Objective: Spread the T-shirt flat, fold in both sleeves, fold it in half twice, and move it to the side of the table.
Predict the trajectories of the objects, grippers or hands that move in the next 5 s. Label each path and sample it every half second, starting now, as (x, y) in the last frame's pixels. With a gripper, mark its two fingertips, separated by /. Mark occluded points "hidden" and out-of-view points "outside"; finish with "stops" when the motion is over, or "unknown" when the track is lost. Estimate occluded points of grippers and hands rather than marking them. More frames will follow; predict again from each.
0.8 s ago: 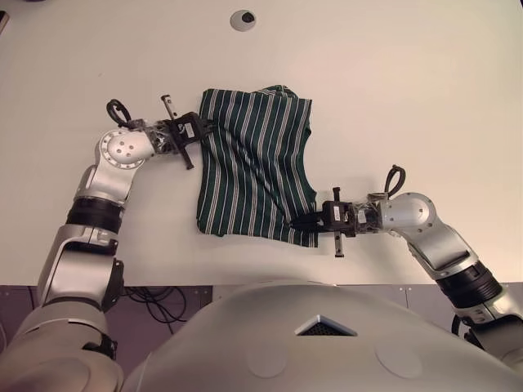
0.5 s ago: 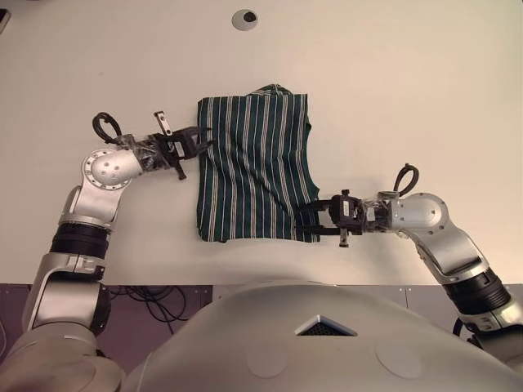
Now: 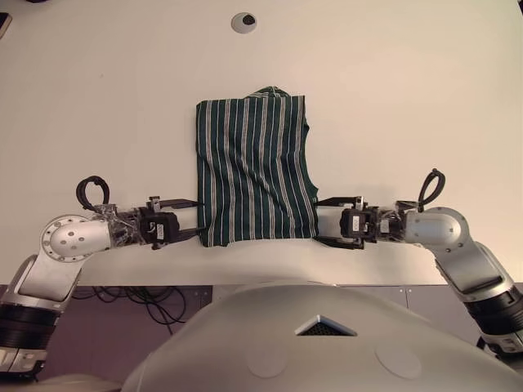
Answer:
green striped T-shirt: (254, 170) (252, 171) (250, 171) (251, 170) (256, 191) (263, 185) (264, 159) (259, 142) (256, 131) (253, 131) (261, 131)
left gripper: (204, 203)/(206, 229) (209, 212)/(210, 238) (213, 220)/(213, 247) (223, 226)/(223, 238) (215, 243)/(215, 251) (222, 185)/(221, 193) (233, 129)/(233, 135) (219, 94)/(226, 101) (218, 77)/(227, 84) (220, 80)/(223, 83) (169, 29)/(172, 31)
right gripper: (315, 203)/(313, 237) (307, 210)/(306, 229) (300, 216)/(300, 222) (300, 216)/(300, 222) (306, 238)/(306, 246) (312, 192)/(312, 200) (312, 140)/(311, 147) (324, 110)/(318, 118) (306, 101)/(300, 108) (260, 117)/(259, 121) (273, 114)/(272, 118)

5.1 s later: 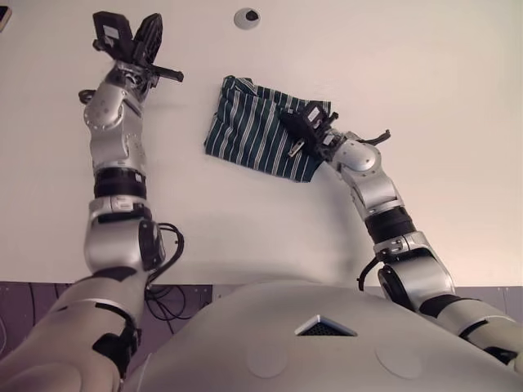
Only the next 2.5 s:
green striped T-shirt: (267, 131) (366, 118) (366, 118) (424, 164) (459, 185) (467, 186)
left gripper: (156, 14)/(159, 16) (153, 57)/(156, 58) (136, 54)/(140, 55) (148, 54)/(151, 55) (155, 59)/(158, 61) (160, 79)/(163, 80)
right gripper: (280, 114)/(279, 118) (454, 149)/(450, 154) (419, 47)/(416, 51) (434, 123)/(431, 127) (472, 61)/(468, 63) (464, 19)/(461, 20)

